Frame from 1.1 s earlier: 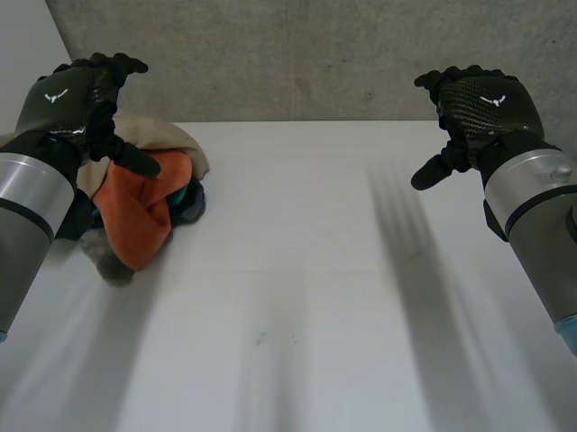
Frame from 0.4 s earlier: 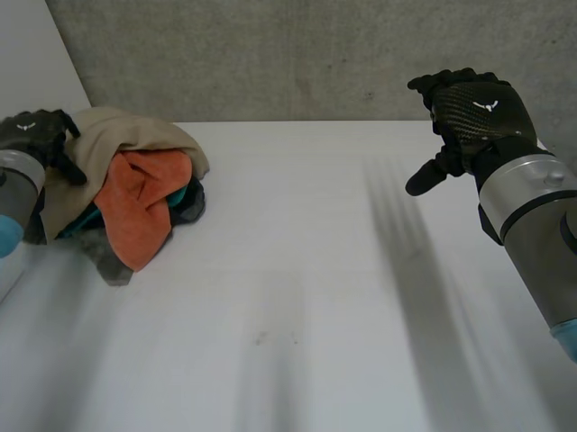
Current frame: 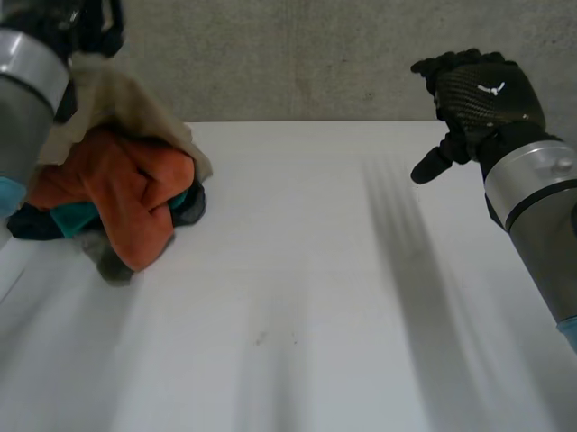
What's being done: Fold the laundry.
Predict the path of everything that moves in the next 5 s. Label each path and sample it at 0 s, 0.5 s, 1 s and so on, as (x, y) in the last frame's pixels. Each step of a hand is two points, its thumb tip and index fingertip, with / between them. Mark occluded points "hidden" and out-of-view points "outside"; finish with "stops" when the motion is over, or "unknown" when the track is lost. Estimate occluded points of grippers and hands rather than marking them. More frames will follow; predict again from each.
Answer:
khaki shorts: (108, 121) (106, 166) (106, 166) (106, 166) (106, 166) (101, 148) (142, 103) (386, 221) (388, 261) (381, 255) (368, 244)
left black-gloved robot hand: (106, 52)/(118, 36) (337, 175)/(352, 81) (117, 173)/(108, 117) outside (176, 130)/(177, 36) (87, 171)/(82, 111) outside (357, 136)/(374, 91) (305, 218)/(331, 133) (298, 232)/(316, 175) (331, 217)/(341, 184)
right black-gloved robot hand: (415, 178)/(413, 68) (478, 130)/(495, 10) (459, 155)/(470, 48) (470, 141)/(483, 30) (487, 133)/(502, 19) (475, 152)/(485, 47) (483, 151)/(494, 47) (527, 133)/(544, 27) (511, 211)/(492, 124) (481, 234)/(461, 182) (439, 182)/(435, 154)

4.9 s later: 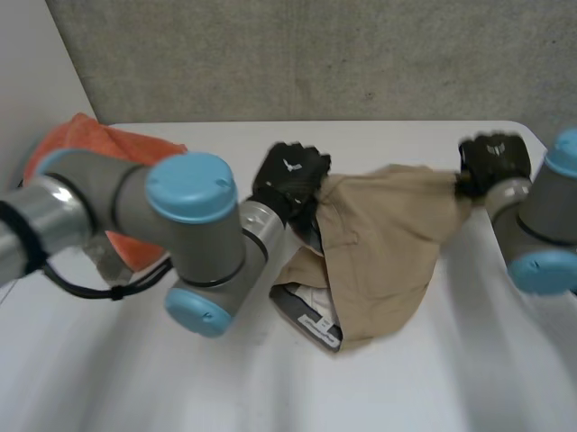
khaki shorts: (371, 247) (356, 232) (362, 245) (360, 245) (361, 247) (383, 198) (377, 247) (377, 247) (374, 243) (383, 121) (350, 122)
left black-gloved robot hand: (316, 200)/(325, 175) (392, 284)/(403, 216) (294, 194)/(307, 138) (286, 209)/(298, 178) (266, 186)/(276, 169) (244, 165)/(252, 144) (230, 237)/(253, 164) (229, 283)/(241, 221) (242, 257)/(251, 232) outside outside
right black-gloved robot hand: (460, 189)/(463, 171) (353, 154)/(325, 88) (454, 217)/(438, 136) (420, 279)/(411, 228) (433, 236)/(421, 202) (450, 110)/(442, 83) (464, 175)/(446, 93) (398, 257)/(371, 194) (397, 212)/(386, 187) (509, 34)/(500, 9) (464, 80)/(454, 55)

